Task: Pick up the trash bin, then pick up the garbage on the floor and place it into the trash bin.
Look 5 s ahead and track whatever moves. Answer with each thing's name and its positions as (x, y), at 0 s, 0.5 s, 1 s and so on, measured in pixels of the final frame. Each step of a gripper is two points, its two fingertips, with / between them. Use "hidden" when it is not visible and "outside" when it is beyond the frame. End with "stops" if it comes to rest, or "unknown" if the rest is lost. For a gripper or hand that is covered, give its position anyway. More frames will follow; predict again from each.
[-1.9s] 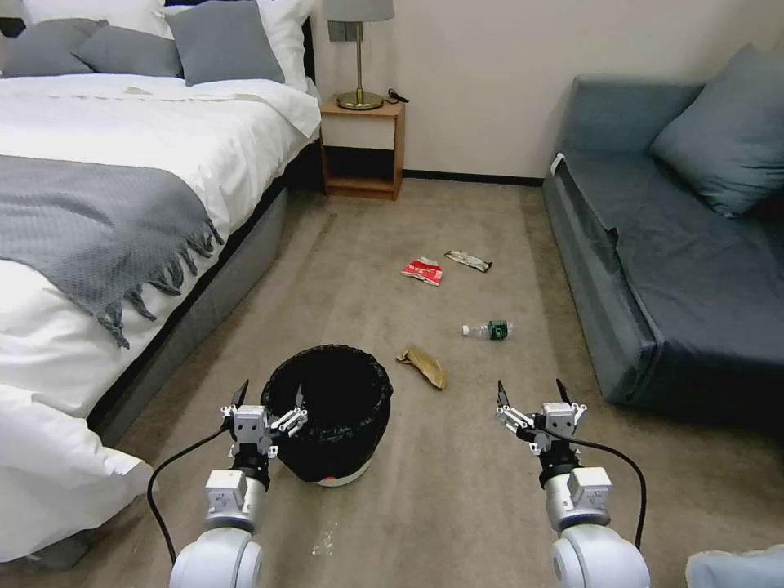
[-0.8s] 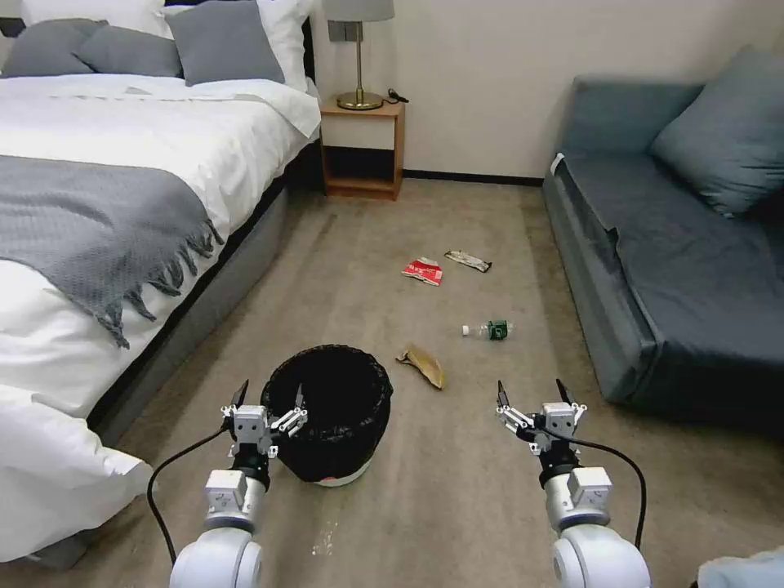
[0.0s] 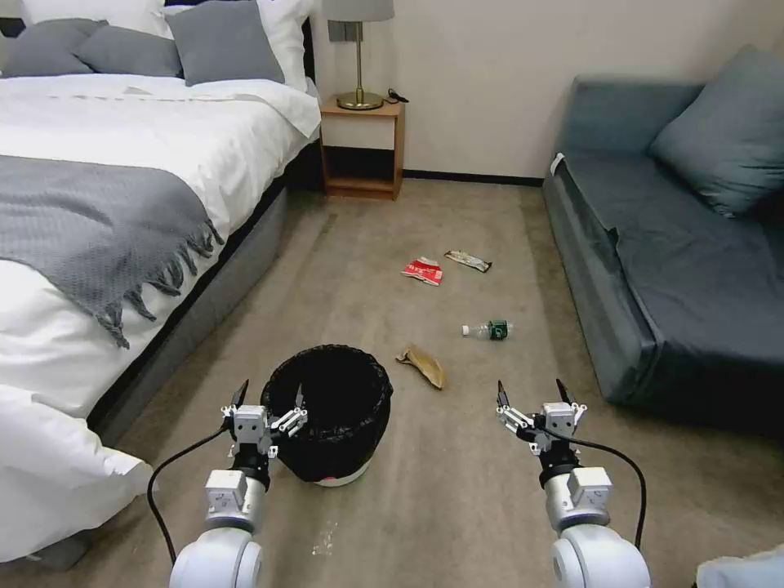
robot's left gripper: (247, 388)/(302, 390) (203, 372)/(261, 364) (190, 365)/(248, 354) (200, 366)/(256, 358) (202, 368)/(256, 363) (195, 366)/(247, 359) (226, 377)/(274, 373) (246, 388)/(284, 385) (249, 397)/(295, 393) (260, 398)/(295, 395) (276, 391)/(287, 390)
robot's right gripper: (557, 385)/(501, 387) (597, 375)/(539, 367) (623, 366)/(564, 350) (619, 364)/(561, 350) (598, 375)/(547, 360) (592, 377)/(544, 360) (602, 387)/(551, 368) (612, 398)/(558, 380) (617, 394)/(563, 376) (616, 389)/(562, 372) (613, 382)/(560, 367)

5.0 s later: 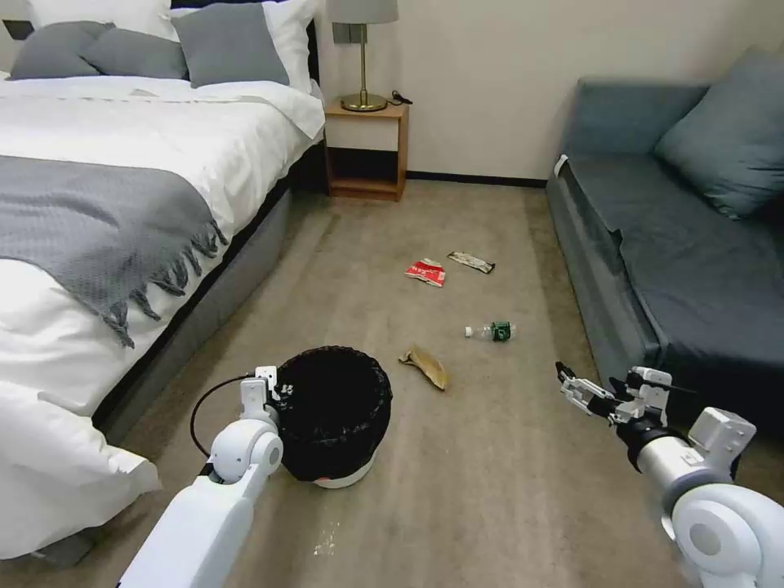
trash bin with black liner: (331, 415) (325, 399) (295, 380) (260, 370) (249, 368) (256, 372) (263, 375) stops
brown paper wrapper: (426, 367) (423, 366) (423, 366) (423, 366) (423, 366) (423, 366) (423, 367) (423, 372) (424, 380) (425, 392) (425, 403)
clear plastic bottle with green label: (491, 331) (488, 330) (488, 330) (488, 330) (488, 330) (488, 330) (488, 331) (489, 336) (491, 343) (494, 351) (496, 360)
robot's left gripper: (276, 391)/(287, 390) (269, 379)/(272, 379) (240, 344)/(242, 344) (199, 332)/(202, 332) (199, 338)/(202, 339) (209, 342)/(211, 342) (213, 344)/(216, 344) (215, 348)/(218, 348) stops
robot's right gripper: (613, 382)/(560, 367) (610, 380)/(558, 364) (603, 377)/(553, 362) (580, 377)/(535, 361) stops

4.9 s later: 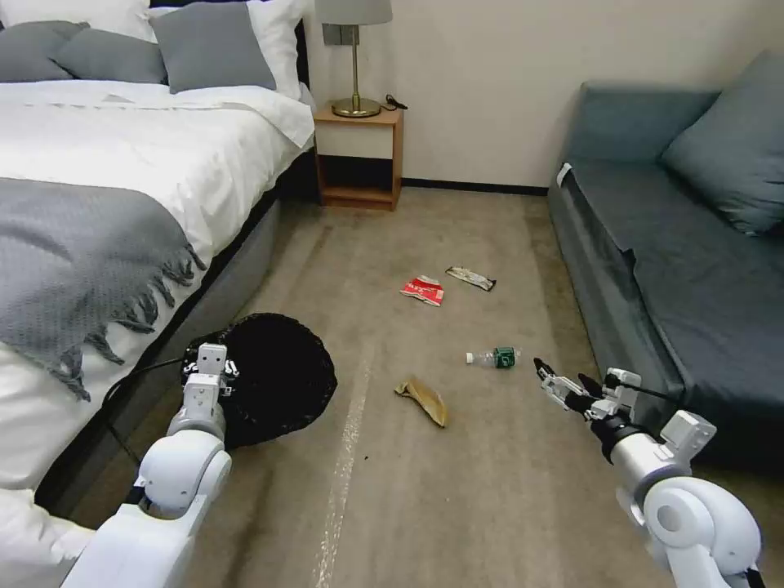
brown paper wrapper: (424, 401) (428, 414) (426, 427) (430, 445) (429, 459) (432, 478) (434, 496) (436, 518) (437, 523) (437, 529) (437, 534)
clear plastic bottle with green label: (495, 358) (500, 369) (501, 380) (506, 393) (508, 405) (513, 420) (516, 432) (521, 451) (522, 455) (523, 460) (524, 464)
robot's left gripper: (219, 349)/(222, 349) (222, 348)/(225, 348) (225, 348)/(228, 348) (228, 349)/(230, 350) (229, 350)/(231, 350) (229, 350)/(231, 351) (229, 350)/(231, 351) (227, 349)/(230, 350) (219, 340)/(222, 341) (229, 344)/(231, 345) (237, 351)/(239, 351)
robot's right gripper: (580, 378)/(538, 363) (581, 381)/(538, 366) (582, 382)/(538, 367) (583, 380)/(540, 366) (582, 381)/(539, 367) (582, 384)/(539, 370) (582, 385)/(539, 371) (579, 391)/(535, 378) (554, 406)/(512, 397) (535, 431)/(493, 435) (487, 474)/(451, 498)

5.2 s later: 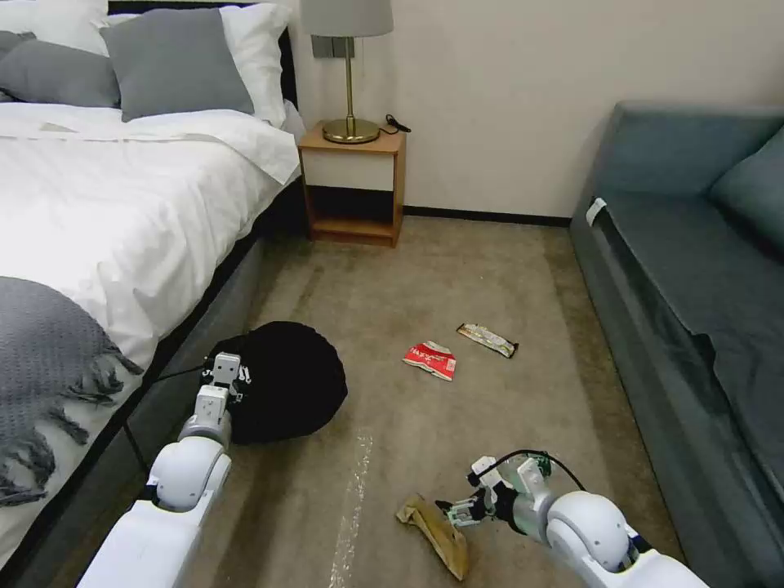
trash bin with black liner: (278, 382) (290, 383) (292, 387) (293, 388) (294, 388) (301, 385) (309, 385) (316, 385) (324, 386) (334, 385) (335, 386)
brown paper wrapper: (437, 534) (437, 534) (437, 534) (438, 532) (438, 531) (441, 506) (413, 452) (379, 393) (350, 353) (344, 392) (339, 412)
robot's left gripper: (238, 353)/(240, 354) (249, 355)/(251, 355) (251, 358)/(253, 358) (253, 360)/(255, 360) (253, 359)/(256, 360) (259, 360)/(261, 360) (271, 358)/(274, 359) (287, 363)/(290, 364) (289, 356)/(292, 357) (301, 354)/(304, 355) (298, 356)/(301, 357)
robot's right gripper: (474, 478)/(439, 505) (475, 506)/(443, 539) (474, 512)/(442, 545) (462, 524)/(447, 541) (450, 529)/(450, 529) (454, 521)/(454, 521) (448, 432)/(447, 432) (412, 358)/(412, 358) (363, 361)/(362, 361) (367, 391)/(362, 393) (387, 383)/(360, 394)

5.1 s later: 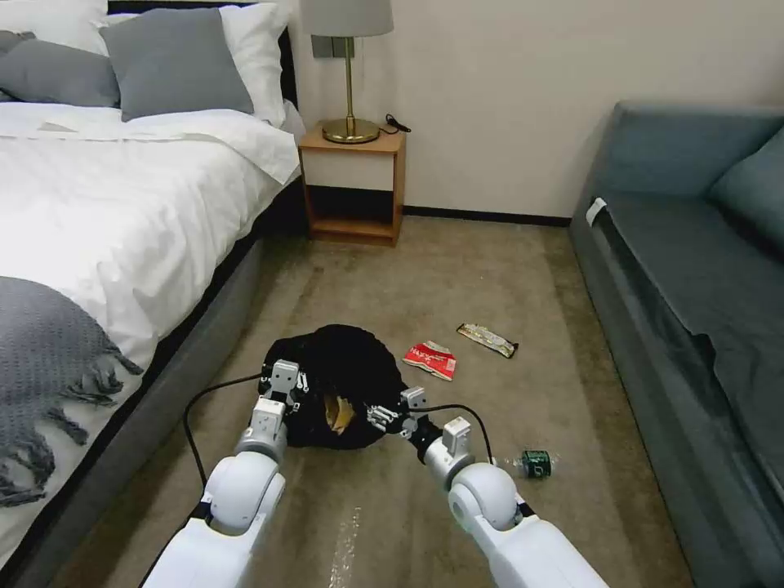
trash bin with black liner: (334, 387) (326, 388) stops
brown paper wrapper: (338, 413) (331, 415) stops
clear plastic bottle with green label: (524, 464) (524, 464) (524, 464) (524, 464) (524, 464) (524, 464) (523, 464) (523, 464) (521, 464) (522, 461) (525, 446)
robot's right gripper: (394, 383)/(362, 396) (458, 390)/(425, 420) (512, 423)/(490, 462) (529, 429)/(509, 468) (540, 436)/(522, 473) (543, 446)/(527, 483) (549, 453)/(533, 490) (535, 449)/(520, 484) (530, 460)/(524, 475) (530, 464)/(527, 471) (532, 442)/(529, 448)

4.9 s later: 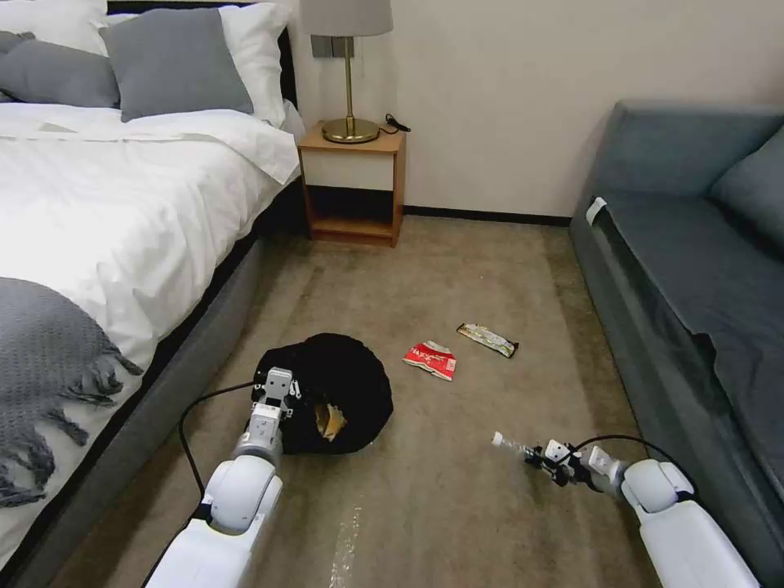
trash bin with black liner: (323, 393) (322, 396) (324, 396) (330, 394) (338, 392) (341, 390) (347, 387) (350, 387) (347, 388) (340, 387) (336, 387)
brown paper wrapper: (330, 420) (327, 423) (328, 423) (333, 421) (341, 419) (344, 418) (351, 414) (354, 415) (352, 415) (346, 411) (342, 409)
clear plastic bottle with green label: (526, 452) (524, 420) (502, 393) (467, 368) (422, 352) (380, 351) (364, 357) (369, 369) (370, 388) hidden hidden
robot's left gripper: (288, 365)/(290, 366) (288, 366)/(291, 367) (285, 365)/(287, 365) (295, 364)/(297, 365) (304, 362)/(306, 363) (307, 362)/(310, 362) (315, 356)/(318, 357) (319, 357)/(321, 358) (318, 360)/(320, 361) (307, 357)/(309, 357) (299, 358)/(302, 358)
robot's right gripper: (533, 452)/(530, 458) (530, 416)/(526, 422) (517, 394)/(513, 401) (476, 374)/(471, 382) (436, 346)/(431, 353) (391, 354)/(386, 361) (373, 363)/(369, 369) (380, 368)/(371, 379) (390, 361)/(365, 392) (400, 354)/(370, 387) (438, 341)/(403, 369)

